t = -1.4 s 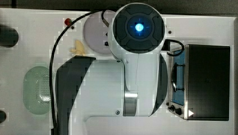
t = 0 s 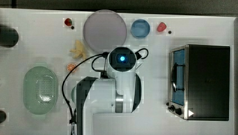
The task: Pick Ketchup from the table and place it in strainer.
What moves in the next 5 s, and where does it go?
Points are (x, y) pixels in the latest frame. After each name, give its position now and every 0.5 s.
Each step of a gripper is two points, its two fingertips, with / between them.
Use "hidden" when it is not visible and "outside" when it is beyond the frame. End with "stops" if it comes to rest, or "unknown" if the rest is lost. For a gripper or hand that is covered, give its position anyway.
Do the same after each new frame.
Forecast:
red ketchup bottle: hidden hidden hidden (115, 73) (116, 71) (114, 68) (100, 70) (77, 76) (54, 82) (44, 85) (43, 84)
gripper: (128, 79)/(109, 77) (127, 74)/(110, 77) (125, 76)/(110, 79) (123, 79)/(110, 81) (122, 78)/(112, 80) (125, 76)/(113, 79) (108, 77)/(93, 80) (73, 88)/(59, 90) (51, 95)/(38, 95) (45, 95)/(32, 94) (51, 95)/(32, 94)

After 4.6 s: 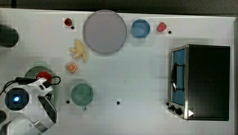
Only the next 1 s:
gripper: (46, 95)/(32, 94) (50, 95)/(32, 93) (56, 89)/(37, 85)

